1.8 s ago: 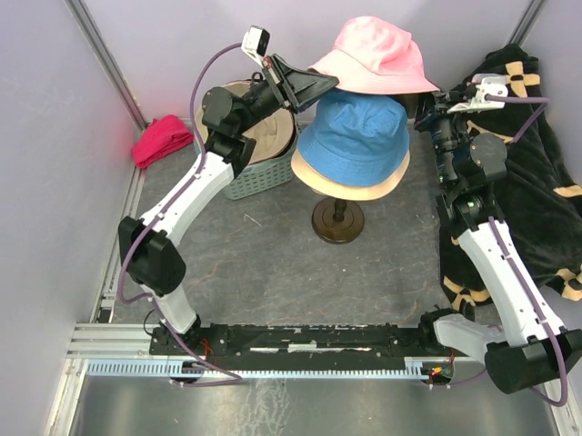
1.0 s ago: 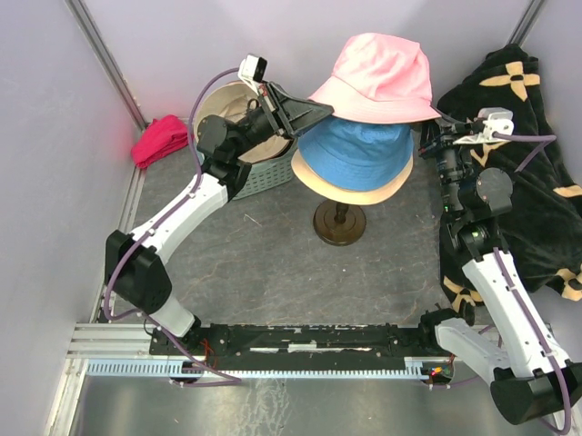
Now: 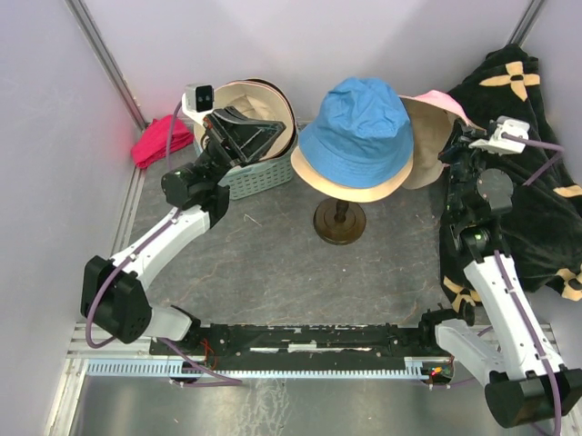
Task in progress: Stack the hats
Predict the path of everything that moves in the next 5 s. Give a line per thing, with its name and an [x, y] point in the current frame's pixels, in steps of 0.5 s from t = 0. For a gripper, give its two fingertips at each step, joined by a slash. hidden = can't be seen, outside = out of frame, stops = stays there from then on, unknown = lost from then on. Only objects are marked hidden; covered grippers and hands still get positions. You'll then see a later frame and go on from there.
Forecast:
pink bucket hat: [433, 138] [437, 113] [437, 87] [418, 58] [381, 57] [345, 55] [328, 54] [329, 54] [329, 54] [330, 52] [336, 47]
robot's left gripper: [283, 123]/[283, 123] [301, 112]/[301, 112] [311, 93]/[309, 93] [295, 76]/[292, 74] [295, 79]/[293, 71] [286, 85]/[281, 68] [285, 81]/[275, 59] [302, 93]/[290, 67] [301, 96]/[288, 70] [300, 86]/[288, 66] [299, 70]/[299, 70]
robot's right gripper: [460, 119]/[460, 119] [481, 87]/[481, 87] [479, 39]/[479, 39] [455, 3]/[455, 3] [374, 4]/[374, 4] [351, 9]/[351, 9] stops

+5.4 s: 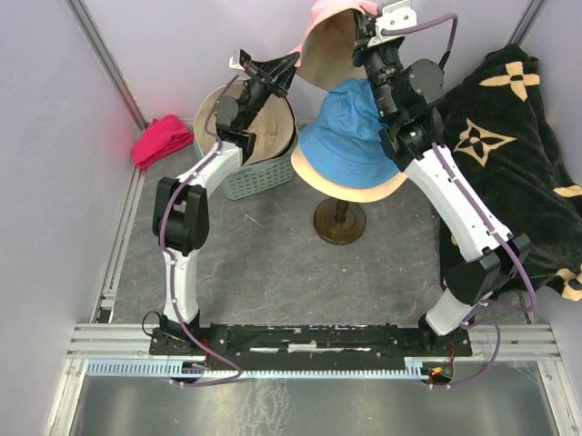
pink bucket hat: [338, 42] [349, 45] [360, 47] [372, 44] [379, 45] [384, 47] [387, 52] [386, 59] [384, 66] [382, 73] [378, 81]
robot's left gripper: [301, 53]/[301, 53] [312, 43]/[312, 43] [313, 42]/[313, 42] [322, 45]/[322, 45] [328, 46]/[328, 46] [330, 43]/[330, 43] [331, 54]/[331, 54] [330, 75]/[330, 75] [326, 86]/[326, 86] [323, 97]/[323, 97] [317, 104]/[317, 104]
robot's right gripper: [356, 7]/[356, 7] outside [407, 14]/[407, 14] [425, 18]/[425, 18] [436, 29]/[436, 29] [441, 37]/[441, 37] [444, 50]/[444, 50] [442, 64]/[442, 64] [440, 73]/[440, 73] [436, 84]/[436, 84] [432, 89]/[432, 89]

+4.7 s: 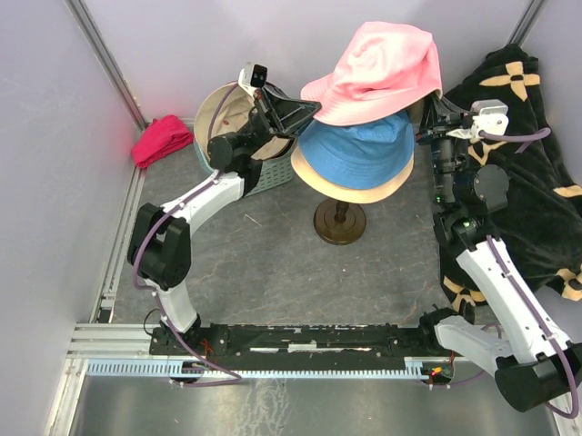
pink bucket hat: [381, 76] [376, 84] [371, 96] [370, 103] [363, 111] [359, 116] [358, 118] [357, 120] stops
robot's left gripper: [320, 102]/[320, 102] [313, 111]/[313, 111] [310, 125]/[310, 125] [312, 135]/[312, 135] [312, 148]/[312, 148] [309, 150]/[309, 150] [309, 156]/[309, 156] [309, 157]/[309, 157] [310, 158]/[310, 158] [312, 161]/[312, 161] [312, 163]/[312, 163]
robot's right gripper: [433, 87]/[433, 87] [429, 95]/[429, 95] [427, 107]/[427, 107] [430, 119]/[430, 119] [433, 134]/[441, 133] [447, 146]/[460, 149] [442, 142]/[447, 152] [420, 141]/[416, 154] [419, 128]/[411, 140] [413, 119]/[404, 128] [417, 126]/[417, 126]

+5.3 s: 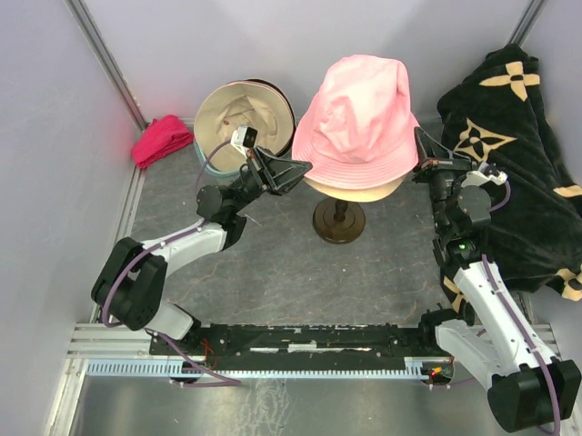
robot's left gripper: [312, 163]/[312, 163] [310, 163]/[310, 163] [311, 161]/[311, 161] [309, 156]/[306, 155] [301, 157]/[297, 154] [282, 140]/[274, 136] [294, 124]/[287, 118] [300, 114]/[292, 107] [307, 112]/[299, 106] [310, 110]/[305, 106] [311, 109]/[309, 108]

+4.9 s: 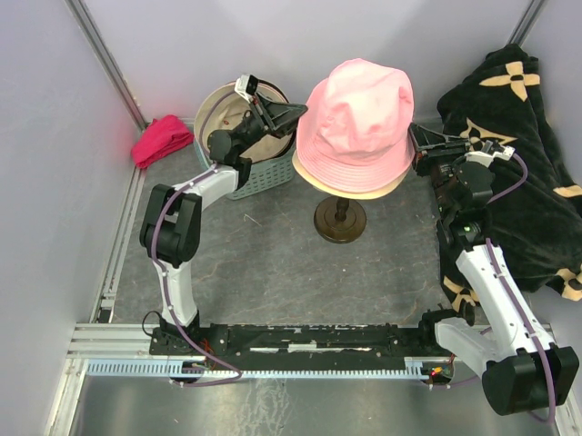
robot's left gripper: [311, 109]/[308, 107] [309, 107]/[309, 107] [308, 110]/[308, 110] [310, 112]/[310, 112] [311, 113]/[311, 113] [311, 119]/[311, 119] [312, 124]/[312, 124] [314, 123]/[314, 123] [315, 123]/[315, 123] [315, 127]/[315, 127] [314, 128]/[314, 128]

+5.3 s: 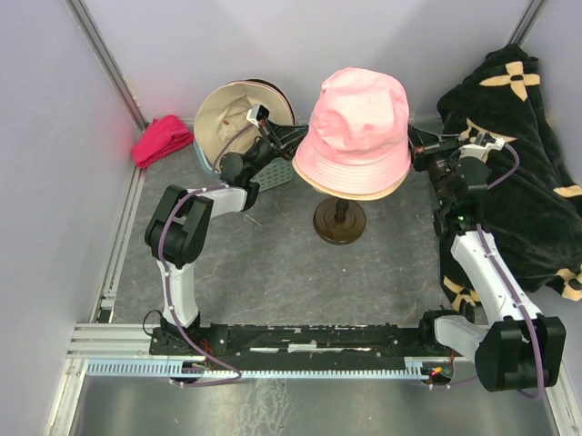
robot's left gripper: [314, 128]/[314, 128] [312, 131]/[312, 131] [313, 133]/[313, 133] [315, 136]/[315, 136] [315, 144]/[312, 141] [310, 146]/[305, 139] [291, 144]/[285, 138] [250, 126]/[248, 119] [238, 92]/[244, 82] [238, 93]/[247, 79] [234, 98]/[243, 82]
robot's right gripper: [405, 127]/[405, 127] [403, 123]/[403, 123] [400, 119]/[400, 119] [400, 116]/[400, 116] [396, 143]/[397, 147] [407, 145]/[409, 151] [418, 148]/[420, 156] [434, 127]/[437, 137] [442, 114]/[448, 124] [434, 118]/[440, 128] [426, 118]/[433, 128]

